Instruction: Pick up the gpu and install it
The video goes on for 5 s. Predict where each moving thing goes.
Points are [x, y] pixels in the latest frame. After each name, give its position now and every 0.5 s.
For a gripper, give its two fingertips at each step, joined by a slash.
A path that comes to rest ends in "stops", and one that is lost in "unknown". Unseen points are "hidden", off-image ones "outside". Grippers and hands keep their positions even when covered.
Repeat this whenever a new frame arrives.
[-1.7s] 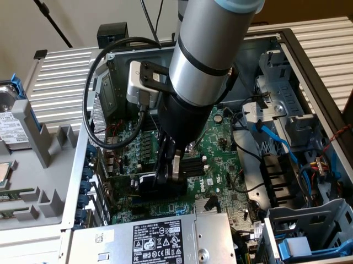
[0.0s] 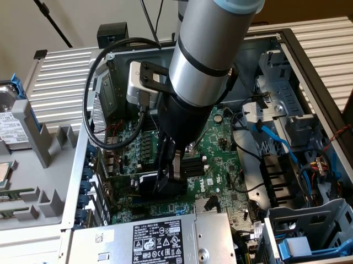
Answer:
black two-finger gripper: [162, 193]/[161, 182] [162, 193]/[161, 181] [162, 192]/[161, 180] [160, 187]/[159, 176] [159, 184]/[159, 173] [160, 181]/[159, 170] [160, 178]/[160, 167] [161, 175]/[160, 164] [162, 173]/[161, 163] [163, 172]/[162, 161] [164, 169]/[163, 159]

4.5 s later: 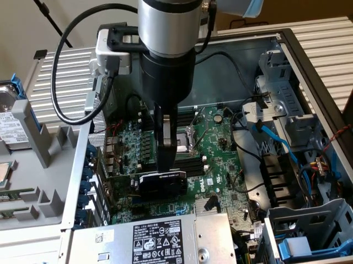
black two-finger gripper: [163, 172]/[162, 161] [164, 169]/[163, 159] [165, 167]/[164, 157] [164, 165]/[163, 155] [163, 164]/[162, 153] [162, 162]/[161, 152] [162, 162]/[161, 151] [162, 162]/[161, 151] [162, 160]/[161, 148] [161, 156]/[160, 140] [161, 153]/[160, 132]

